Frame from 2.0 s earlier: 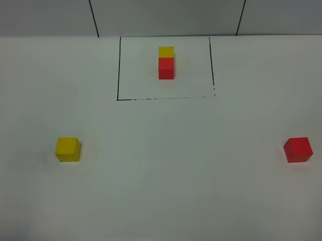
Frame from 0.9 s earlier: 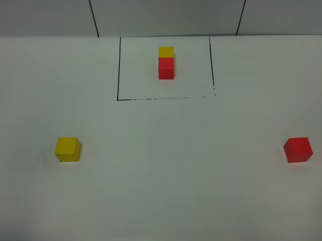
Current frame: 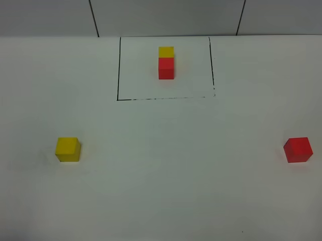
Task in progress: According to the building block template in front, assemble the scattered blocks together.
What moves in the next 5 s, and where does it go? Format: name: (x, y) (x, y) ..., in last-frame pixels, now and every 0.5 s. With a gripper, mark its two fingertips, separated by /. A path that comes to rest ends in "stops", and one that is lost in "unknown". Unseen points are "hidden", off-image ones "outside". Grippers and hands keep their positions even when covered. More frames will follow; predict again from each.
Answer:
yellow cube: (68, 150) (68, 150) (68, 150) (68, 150) (68, 150) (67, 149) (67, 149) (72, 147) (99, 138) (126, 130) (149, 122)
left gripper: outside outside outside outside (71, 140)/(22, 147) (72, 145)/(31, 150) (74, 150)/(44, 155) (81, 154)/(61, 156) (103, 148)/(91, 143) (126, 142)/(122, 130) (145, 137)/(148, 118)

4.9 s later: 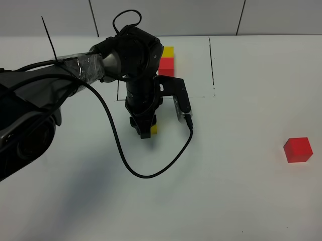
left gripper: (145, 137)/(148, 118) (145, 135)/(148, 117) (148, 136)/(150, 113) (143, 130)/(148, 107) (107, 107)/(107, 90) (53, 72)/(39, 66) outside outside outside outside outside

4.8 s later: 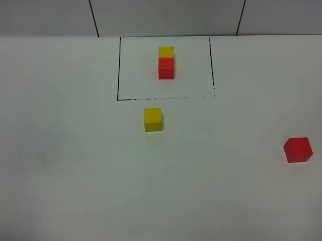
red cube: (298, 150) (298, 150) (298, 150) (298, 150) (298, 150) (298, 150) (287, 147) (244, 134) (201, 122) (179, 118) (174, 120)
right gripper: outside outside outside outside (284, 161)/(308, 163) (275, 154)/(307, 144) (269, 156)/(299, 145) (237, 149)/(253, 132) (206, 142)/(207, 120) (188, 136)/(186, 115) (183, 136)/(181, 115)

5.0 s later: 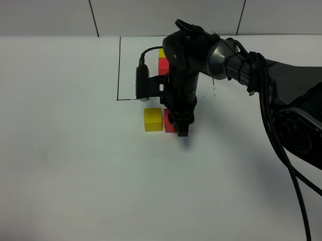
right gripper: (183, 136)/(181, 115) (183, 135)/(181, 115) (182, 135)/(180, 115) (181, 135)/(179, 115) (180, 135)/(178, 115) (180, 135)/(178, 115) (180, 135)/(178, 115) (177, 127)/(178, 108) (185, 98)/(193, 86) (226, 84)/(241, 86) (225, 107)/(239, 103)

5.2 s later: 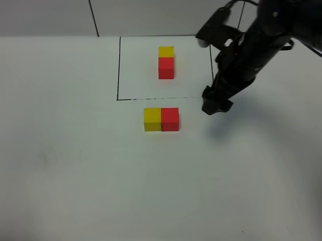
yellow cube: (153, 119) (153, 119) (153, 119) (153, 120) (153, 119) (154, 113) hidden hidden hidden hidden (174, 117)
red cube: (170, 119) (170, 119) (170, 119) (170, 120) (169, 122) (169, 124) (174, 128) (176, 130) (175, 130) stops
right gripper: (208, 113)/(222, 104) (162, 128)/(171, 108) (157, 138)/(165, 112) (161, 142)/(166, 114) (160, 139)/(166, 117) (152, 127)/(171, 114) (162, 128)/(183, 125) (165, 129)/(187, 128) (164, 129)/(186, 129) (162, 132)/(187, 131) (156, 122)/(200, 121)

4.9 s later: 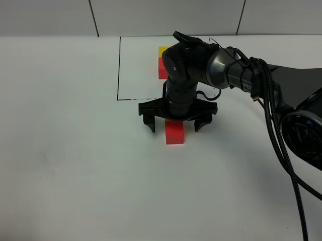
right gripper: (153, 132)/(196, 131) (177, 93)/(225, 92) (252, 62)/(299, 64) (286, 69)/(321, 71) outside outside outside outside outside outside outside

